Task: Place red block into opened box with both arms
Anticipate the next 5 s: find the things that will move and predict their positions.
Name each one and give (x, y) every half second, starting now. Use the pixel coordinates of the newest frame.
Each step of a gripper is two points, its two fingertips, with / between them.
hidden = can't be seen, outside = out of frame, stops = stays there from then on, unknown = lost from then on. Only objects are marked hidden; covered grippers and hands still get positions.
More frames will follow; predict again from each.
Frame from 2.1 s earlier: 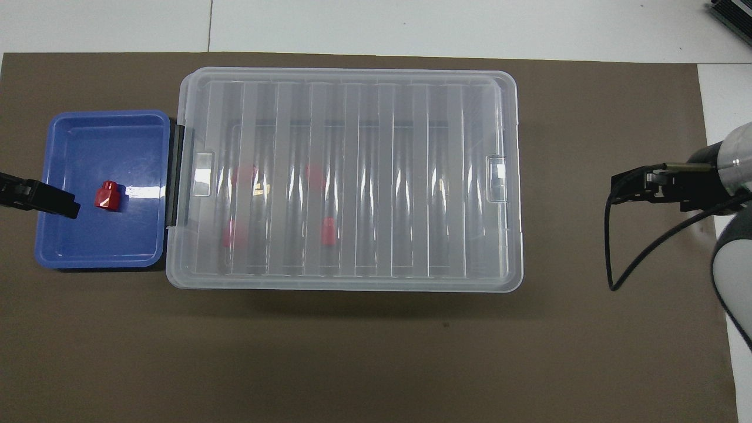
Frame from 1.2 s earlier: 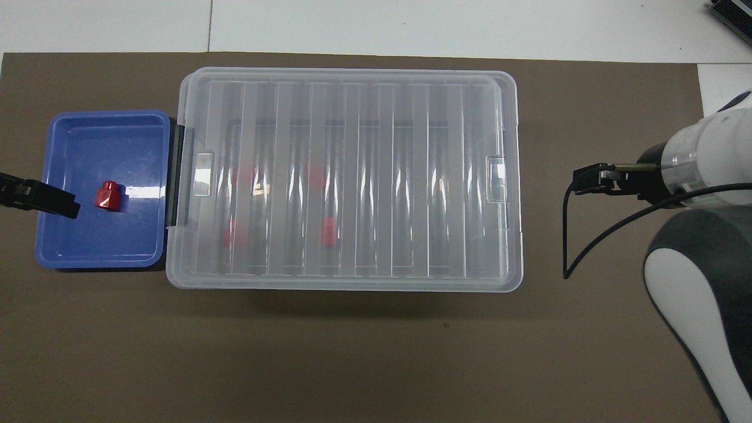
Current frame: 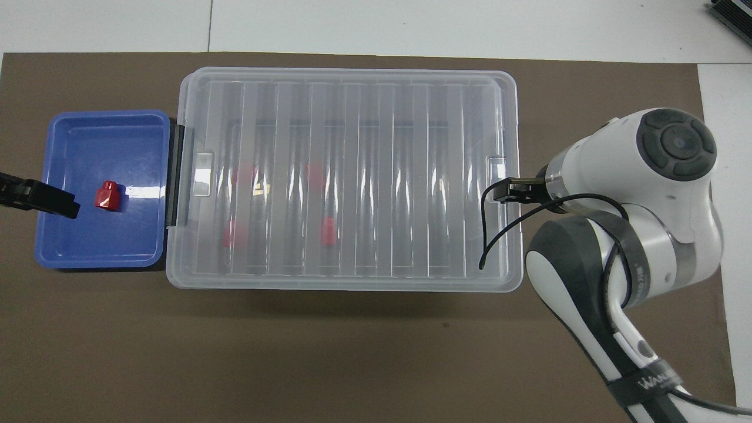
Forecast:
clear ribbed plastic lid: (348, 179) (349, 179) (411, 179) (430, 179) (453, 180) (478, 181) stops
robot's left gripper: (70, 209)/(8, 199) (70, 209)/(8, 199) (70, 209)/(7, 199) (44, 195)/outside (82, 173)/(28, 174) (101, 189)/(53, 191) (119, 199)/(75, 195) (119, 200)/(76, 196) (120, 199)/(79, 195) (122, 200)/(83, 196) (114, 200)/(98, 198)
robot's right gripper: (552, 200)/(504, 197) (564, 203)/(517, 202) (616, 193)/(570, 200) (659, 191)/(614, 204) (678, 192)/(634, 207) (680, 192)/(632, 203) (627, 192)/(571, 189) (657, 181)/(592, 171) (663, 197)/(597, 185) (674, 200)/(610, 189) (669, 203)/(606, 193)

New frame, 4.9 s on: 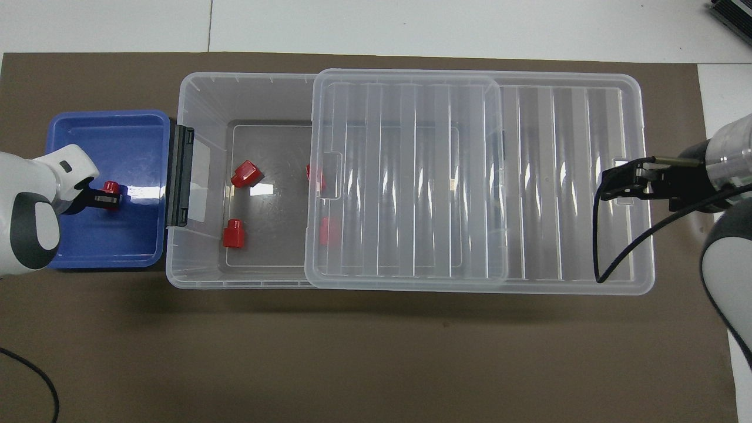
red block: (109, 196) (100, 197) (79, 192) (106, 187) (226, 193) (257, 213) (268, 217) stops
robot's left gripper: (114, 200)/(98, 198) (105, 202)/(89, 200) (84, 191)/(65, 193) (156, 176)/(137, 186) (237, 182)/(224, 194) (261, 210)/(248, 221) (277, 215)/(265, 225) (277, 214)/(264, 223) (283, 204)/(250, 228) (253, 181)/(212, 208) (143, 182)/(84, 195)
robot's right gripper: (669, 203)/(605, 193) (672, 202)/(607, 194) (672, 202)/(607, 194) (672, 202)/(607, 194) (675, 202)/(610, 194) (689, 201)/(627, 192) (692, 207)/(657, 201) (692, 205)/(692, 205) (689, 195)/(688, 194) (682, 192)/(681, 192) (654, 188)/(653, 188)

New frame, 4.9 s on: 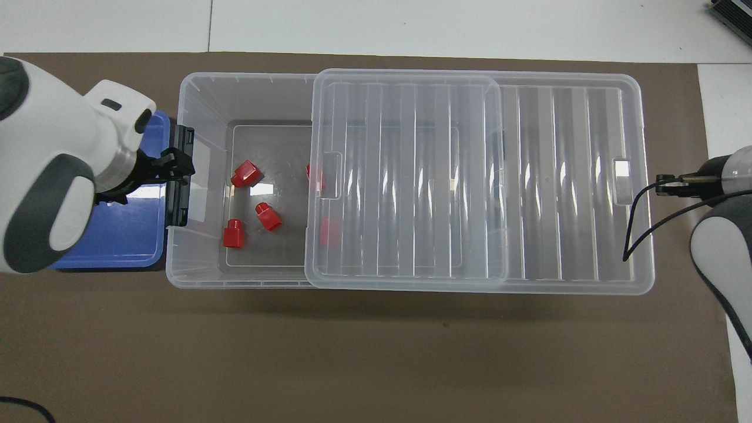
clear ribbed plastic lid: (478, 181) (477, 181) (476, 181) (471, 181) (441, 180) (392, 180) (364, 180) (353, 179) stops
robot's left gripper: (182, 178)/(127, 196) (77, 202)/(12, 203) (50, 207)/outside (33, 209)/outside (49, 201)/outside stops
robot's right gripper: (663, 189)/(663, 189) (622, 180)/(621, 180) (659, 175)/(658, 175) (648, 180)/(647, 180) (607, 178)/(607, 178) (565, 180)/(565, 180) (533, 182)/(532, 182) (525, 184)/(525, 184) (524, 182)/(524, 182) (559, 191)/(558, 191) (630, 201)/(586, 194)

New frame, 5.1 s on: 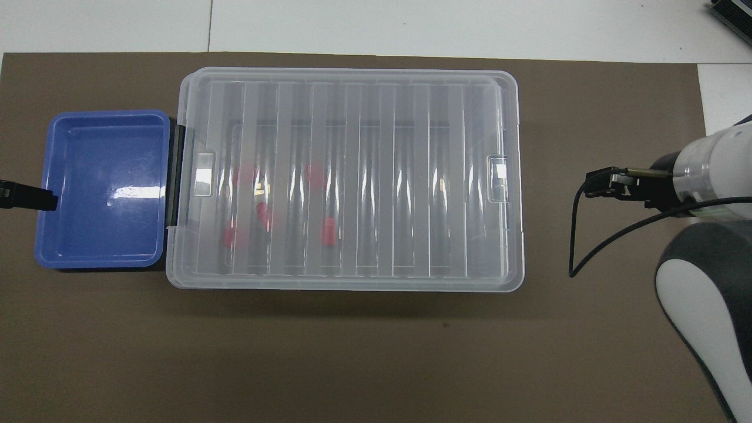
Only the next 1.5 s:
robot's right gripper: (642, 200)/(590, 191) (691, 188)/(623, 176) (687, 192)/(619, 185) (687, 194)/(619, 186)

